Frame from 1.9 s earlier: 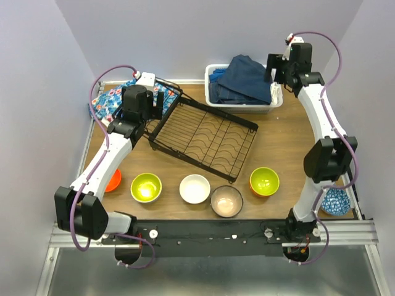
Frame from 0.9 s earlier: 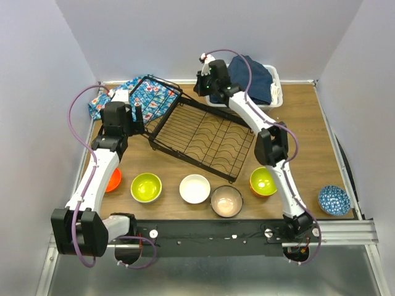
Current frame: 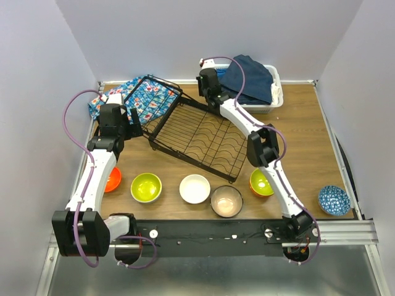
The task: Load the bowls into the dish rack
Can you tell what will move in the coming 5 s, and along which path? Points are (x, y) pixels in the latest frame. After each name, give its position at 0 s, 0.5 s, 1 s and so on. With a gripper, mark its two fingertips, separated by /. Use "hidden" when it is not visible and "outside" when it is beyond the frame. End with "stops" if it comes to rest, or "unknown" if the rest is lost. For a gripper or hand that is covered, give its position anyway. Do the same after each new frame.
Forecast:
white basket of blue clothes: (244, 86) (264, 87) (294, 87) (298, 87) stops
black wire dish rack: (193, 129) (193, 129) (193, 129) (193, 129) (193, 129) (193, 129) (193, 129) (195, 124) (199, 119) (205, 118) (211, 118)
robot's left gripper: (117, 131)/(137, 127) (118, 131)/(138, 127) (119, 130)/(139, 125) (118, 129)/(138, 125) (115, 130)/(135, 125) (120, 143)/(138, 135) (126, 148)/(142, 140) (133, 134)/(149, 127) (143, 125)/(159, 120) (148, 122)/(164, 118) (151, 116)/(168, 115)
robot's right gripper: (204, 86)/(204, 86) (224, 81)/(224, 81) (253, 83)/(253, 83) (238, 87)/(249, 85) (225, 109)/(232, 101) (227, 118)/(232, 110) (226, 118)/(230, 114) (229, 119)/(230, 118) (234, 123)/(236, 122) (239, 125)/(241, 125) (244, 127)/(246, 127)

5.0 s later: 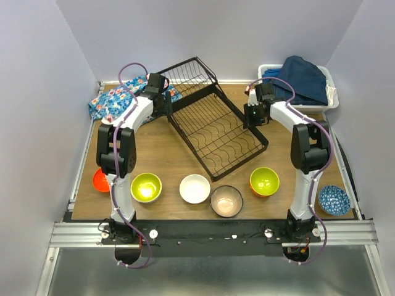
black wire dish rack: (211, 118) (219, 120) (224, 118) (224, 117) (223, 117) (218, 116) stops
robot's left gripper: (151, 116)/(168, 115) (166, 109)/(182, 109) (172, 104)/(189, 106) (172, 100)/(189, 103) (172, 100)/(189, 102) (192, 101)/(210, 104) (176, 103)/(195, 108) (175, 144)/(184, 159) (187, 189)/(188, 205) (191, 191)/(193, 207) (193, 200)/(194, 204)
robot's right gripper: (244, 127)/(246, 127) (252, 141)/(254, 141) (254, 142)/(256, 143) (253, 142)/(255, 143) (253, 142)/(255, 143) (246, 143)/(249, 144) (242, 132)/(254, 135) (254, 133)/(268, 134) (260, 133)/(275, 134) (266, 132)/(281, 132) (267, 134)/(282, 134)

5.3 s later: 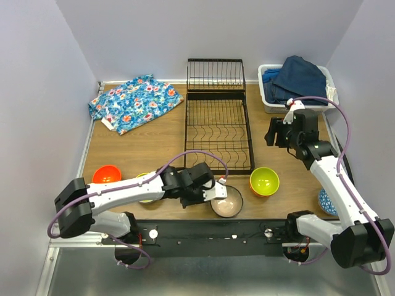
cream white bowl: (191, 191) (198, 175) (215, 144) (235, 126) (246, 122) (248, 120) (247, 122) (246, 122) (243, 124) stops
robot's left gripper: (194, 203)/(194, 203) (195, 201)/(195, 201) (217, 147)/(217, 147) (232, 130)/(232, 130) (248, 117)/(248, 117) (244, 118)/(244, 118) (243, 119)/(243, 119) (243, 119)/(243, 119) (239, 120)/(239, 120) stops
robot's right gripper: (267, 136)/(282, 136) (266, 138)/(281, 138) (281, 126)/(298, 131) (282, 128)/(298, 134) (281, 131)/(297, 136) (281, 131)/(297, 136) (280, 131)/(296, 136) (280, 132)/(295, 137) (279, 132)/(295, 137) (277, 131)/(292, 135) (269, 132)/(285, 135)

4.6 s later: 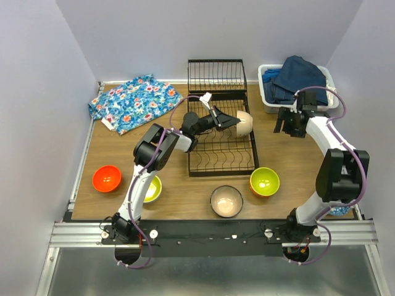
cream white bowl: (244, 123) (243, 127) (242, 126) (241, 125) (237, 126) stops
robot's left gripper: (239, 120)/(239, 120) (238, 123)/(238, 123) (239, 120)/(239, 120) (238, 120)/(238, 120) (233, 121)/(233, 121) (229, 124)/(231, 122) (221, 126)/(226, 124) (214, 125)/(220, 128) (215, 181)/(213, 192) (221, 191)/(216, 201) (221, 204)/(215, 212)
robot's right gripper: (275, 131)/(290, 135) (269, 131)/(284, 134) (267, 131)/(282, 134) (266, 130)/(282, 133) (264, 130)/(279, 133) (263, 129)/(279, 131) (265, 128)/(280, 130) (268, 131)/(284, 133) (271, 129)/(287, 131) (272, 127)/(290, 127) (273, 126)/(290, 127)

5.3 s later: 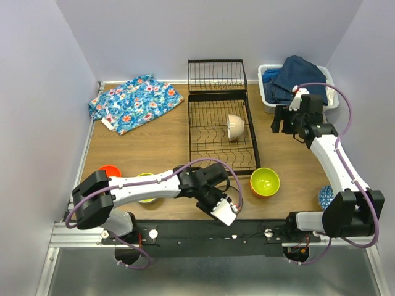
dark blue bowl with beige interior: (226, 201) (225, 199) (215, 180) (213, 135) (216, 126) (217, 129) (220, 127) stops
robot's left gripper: (220, 207)/(215, 214) (216, 213)/(216, 213) (205, 202)/(205, 202) (216, 138)/(216, 138) (217, 117)/(217, 117) (213, 121)/(213, 121) (215, 117)/(215, 117) (218, 115)/(218, 115) (220, 114)/(220, 114) (220, 115)/(220, 115) (218, 118)/(218, 118)
robot's right gripper: (273, 126)/(290, 126) (272, 128)/(289, 128) (272, 129)/(289, 129) (271, 121)/(287, 122) (272, 124)/(288, 124) (272, 128)/(288, 127) (271, 129)/(288, 128) (271, 131)/(287, 130) (269, 132)/(285, 131) (268, 133)/(284, 132) (267, 135)/(283, 134)

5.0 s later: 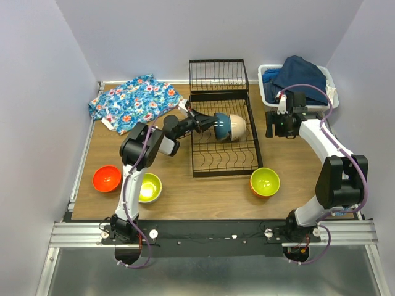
robot's left gripper: (218, 118)/(218, 118) (218, 122)/(219, 119) (209, 124)/(214, 121) (171, 132)/(179, 137) (133, 172)/(139, 181) (110, 177)/(117, 185) (133, 137)/(139, 146) (210, 156)/(208, 168) (246, 153)/(244, 163) (236, 141)/(236, 151) (233, 136)/(234, 146)
robot's right gripper: (267, 135)/(283, 134) (265, 134)/(281, 133) (265, 131)/(281, 131) (265, 131)/(281, 130) (263, 128)/(278, 128) (261, 127)/(276, 126) (270, 139)/(285, 134) (292, 138)/(308, 138) (312, 151)/(328, 153) (307, 187)/(321, 187) (310, 196)/(324, 196)

